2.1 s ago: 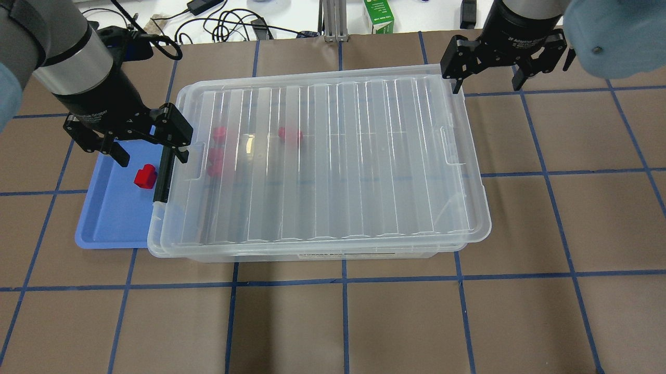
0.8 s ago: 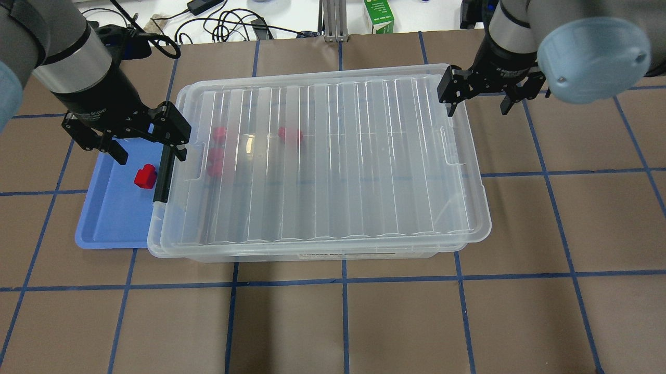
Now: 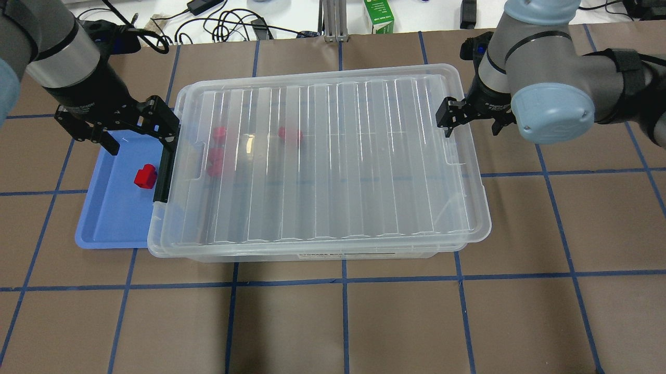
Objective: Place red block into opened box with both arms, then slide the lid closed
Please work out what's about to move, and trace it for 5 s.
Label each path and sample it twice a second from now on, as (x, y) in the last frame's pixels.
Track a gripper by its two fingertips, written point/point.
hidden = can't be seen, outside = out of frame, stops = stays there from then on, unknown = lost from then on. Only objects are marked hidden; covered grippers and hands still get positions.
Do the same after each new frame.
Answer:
clear plastic lid: (324, 159) (338, 158) (354, 156) (364, 156) (374, 156) (385, 156) (398, 156) (415, 156) (428, 156) stops
red block: (146, 177) (146, 177) (146, 177) (146, 177) (146, 177) (146, 177) (146, 177) (145, 177) (141, 176) (132, 168) (108, 152)
robot's left gripper: (118, 151)/(170, 148) (65, 152)/(111, 150) (63, 157)/(104, 155) (83, 160)/(120, 159) (102, 171)/(136, 172) (113, 176)/(145, 176) (122, 178)/(154, 179) (128, 182)/(158, 183) (139, 187)/(153, 187) (133, 178)/(145, 178) (111, 163)/(125, 163)
robot's right gripper: (449, 132)/(493, 131) (468, 129)/(511, 128) (489, 124)/(533, 123) (496, 123)/(540, 122) (508, 123)/(553, 123) (520, 124)/(565, 122) (532, 125)/(577, 121) (550, 127)/(595, 121) (569, 125)/(614, 119) (574, 126)/(620, 119) (589, 111)/(638, 104)

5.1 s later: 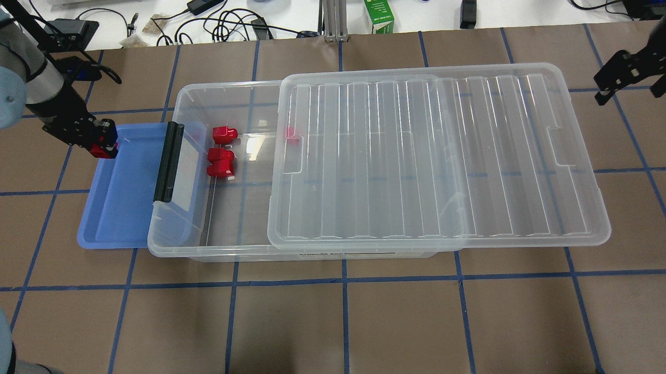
red block: (102, 148) (99, 133) (134, 137) (173, 144) (204, 151) (218, 162) (228, 175) (235, 184) (239, 190) stops
robot's left gripper: (102, 156)/(116, 157) (94, 139)/(110, 140) (145, 136)/(161, 137) (181, 149)/(196, 149) (203, 157)/(218, 158) (217, 168)/(231, 169) (225, 182)/(238, 183) (234, 191)/(247, 191) (237, 197)/(250, 198) (230, 197)/(255, 196) (213, 175)/(250, 175)
robot's right gripper: (600, 101)/(652, 94) (627, 74)/outside (560, 73)/(623, 71) (487, 81)/(547, 83) (485, 77)/(546, 78) (483, 82)/(542, 83) (501, 53)/(571, 53) (494, 36)/(559, 36) (482, 63)/(541, 60) (491, 113)/(552, 109) (489, 120)/(550, 117)

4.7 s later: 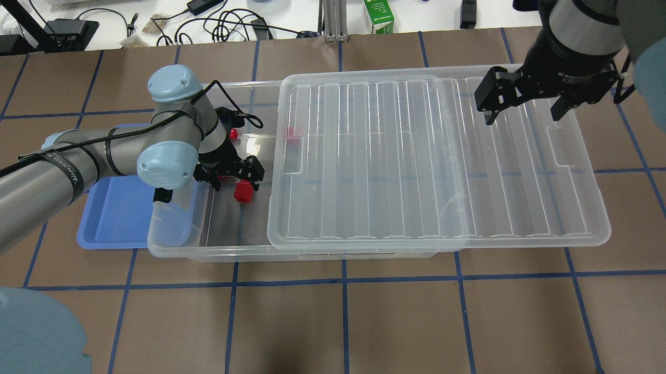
clear plastic lid: (433, 156) (433, 156) (433, 156) (433, 156) (433, 156) (433, 156) (433, 156) (417, 156) (392, 157) (367, 158) (340, 159)
robot's left gripper: (223, 190)/(255, 189) (203, 161)/(242, 160) (167, 138)/(213, 138) (146, 136)/(197, 136) (146, 149)/(198, 149) (142, 154)/(194, 155) (137, 156)/(189, 156) (138, 156)/(190, 156) (139, 158)/(191, 158) stops
robot's right gripper: (490, 119)/(550, 115) (490, 120)/(550, 117) (486, 124)/(545, 121) (486, 117)/(545, 115) (508, 105)/(565, 99) (593, 111)/(648, 104) (601, 139)/(648, 130) (590, 147)/(635, 139) (565, 143)/(611, 137) (517, 138)/(563, 133) (485, 137)/(530, 132)

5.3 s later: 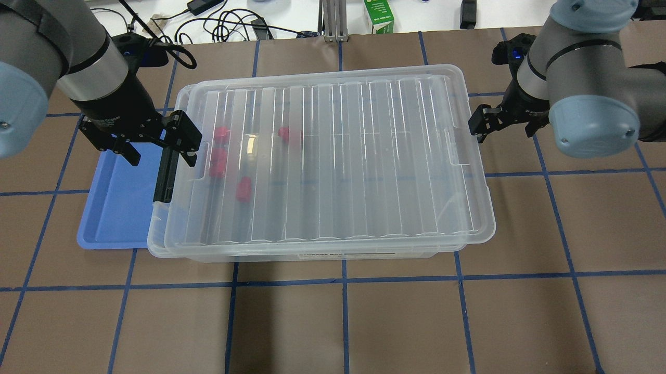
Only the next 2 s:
robot's right gripper: (481, 137)/(526, 132) (491, 119)/(540, 113) (485, 114)/(542, 111) (482, 106)/(540, 103) (473, 106)/(530, 105)

